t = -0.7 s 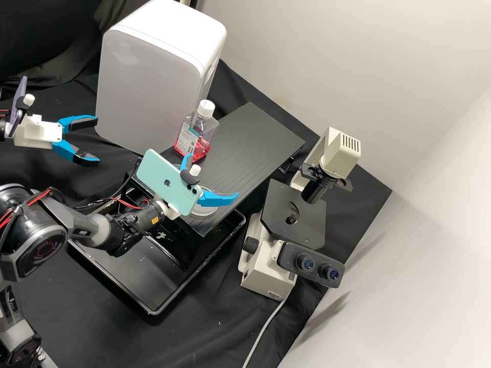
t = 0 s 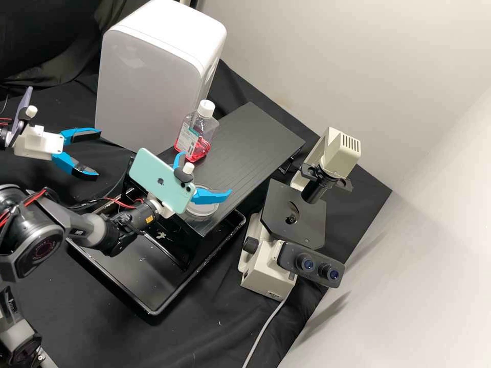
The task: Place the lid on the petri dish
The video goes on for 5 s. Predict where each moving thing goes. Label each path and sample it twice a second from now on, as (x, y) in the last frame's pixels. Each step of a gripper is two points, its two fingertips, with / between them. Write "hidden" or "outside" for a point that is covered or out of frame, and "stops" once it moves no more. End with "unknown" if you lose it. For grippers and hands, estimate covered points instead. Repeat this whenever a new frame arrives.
clear petri dish lid: (176, 177) (176, 177) (176, 177) (176, 177) (177, 177) (178, 177) (181, 178) (184, 179) (185, 180) (188, 183) (194, 188)
robot's right gripper: (230, 195)/(184, 155) (204, 182)/(153, 149) (201, 192)/(150, 160) (204, 192)/(155, 160) (201, 187)/(166, 163) (202, 188)/(167, 164) (204, 190)/(169, 165) (212, 200)/(178, 169) (219, 210)/(188, 176) (222, 220)/(180, 174) (221, 219)/(180, 174)

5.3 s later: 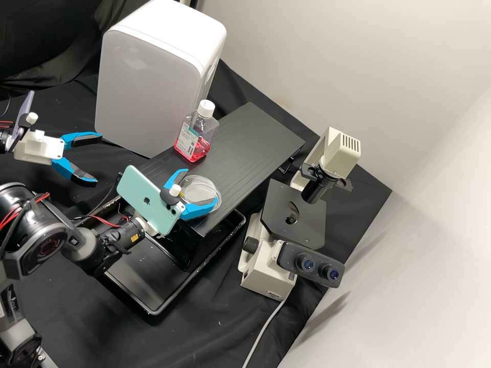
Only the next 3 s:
robot's right gripper: (215, 204)/(183, 172) (219, 210)/(188, 177) (221, 219)/(180, 174) (220, 216)/(183, 176) (220, 214)/(190, 180) (220, 215)/(190, 181) (222, 220)/(181, 175)

